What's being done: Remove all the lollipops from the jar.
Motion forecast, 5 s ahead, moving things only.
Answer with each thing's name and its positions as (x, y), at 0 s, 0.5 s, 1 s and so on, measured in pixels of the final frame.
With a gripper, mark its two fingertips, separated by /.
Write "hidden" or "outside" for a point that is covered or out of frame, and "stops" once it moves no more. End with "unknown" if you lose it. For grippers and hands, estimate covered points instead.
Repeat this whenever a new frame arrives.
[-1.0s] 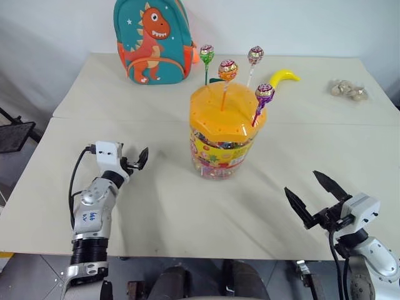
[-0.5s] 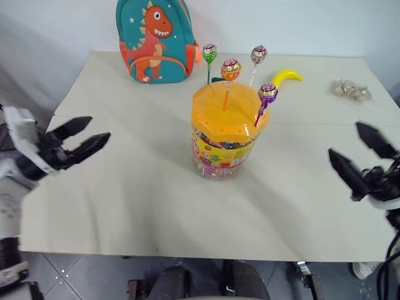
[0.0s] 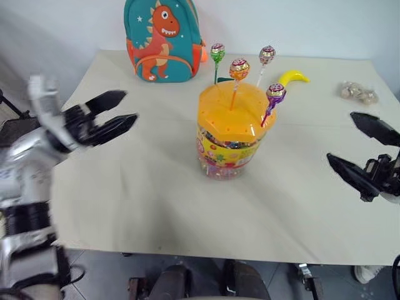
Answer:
green lollipop: (217, 61) (214, 61) (216, 52) (111, 115) (74, 196) (74, 197) hidden hidden hidden (80, 196) (74, 198)
orange lollipop: (238, 81) (234, 80) (241, 82) (219, 82) (232, 82) (230, 82) (224, 81) (229, 82) (192, 99) (99, 178) (111, 197)
purple lollipop: (274, 103) (271, 102) (278, 105) (258, 102) (268, 103) (269, 104) (262, 102) (268, 102) (270, 103) (274, 104) (264, 103)
white and pink lollipop: (266, 64) (262, 63) (267, 64) (250, 62) (259, 64) (259, 64) (251, 63) (258, 63) (261, 63) (266, 64) (257, 64)
left gripper: (127, 92)/(139, 115) (211, 61)/(223, 73) (217, 62)/(221, 64) (114, 120)/(116, 122) (75, 199)/(78, 200) (41, 167)/(56, 178) (188, 91)/(193, 121) (229, 81)/(235, 99) (196, 103)/(199, 105) (102, 177)/(104, 178) (112, 194)/(117, 196)
right gripper: (350, 113)/(327, 154) (357, 104)/(334, 137) (356, 109)/(331, 141) (316, 115)/(296, 159) (279, 164)/(281, 212) (299, 142)/(292, 186) (339, 106)/(318, 151) (347, 109)/(322, 152) (332, 120)/(313, 164) (291, 142)/(285, 188) (290, 151)/(282, 188)

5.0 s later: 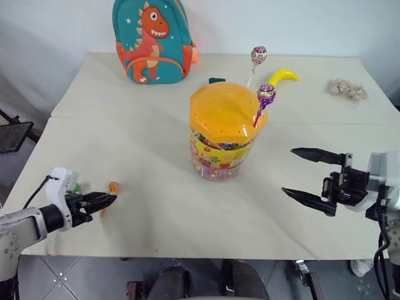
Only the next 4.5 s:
green lollipop: (74, 198) (71, 199) (71, 200) (73, 198) (69, 201) stops
orange lollipop: (111, 197) (106, 198) (106, 199) (108, 198) (104, 200) (105, 199) (107, 198) (102, 201) stops
purple lollipop: (264, 103) (261, 103) (262, 103) (317, 69) (322, 179) (319, 184) (321, 185) (316, 182) (321, 185) (317, 182)
white and pink lollipop: (257, 64) (252, 64) (252, 63) (260, 65) (252, 65) (254, 66) (258, 65) (248, 62) (324, 19) (341, 178)
left gripper: (112, 194)/(117, 196) (102, 112)/(116, 140) (124, 117)/(133, 149) (140, 125)/(146, 160) (156, 144)/(157, 183) (151, 129)/(157, 166) (134, 100)/(147, 129) (136, 106)/(149, 137) (143, 112)/(154, 144) (158, 159)/(161, 194)
right gripper: (290, 151)/(282, 188) (299, 106)/(284, 142) (251, 109)/(244, 127) (294, 73)/(291, 79) (316, 184)/(313, 186) (332, 144)/(318, 157) (262, 78)/(252, 91) (245, 77)/(241, 81) (312, 38)/(309, 43) (347, 183)/(344, 185)

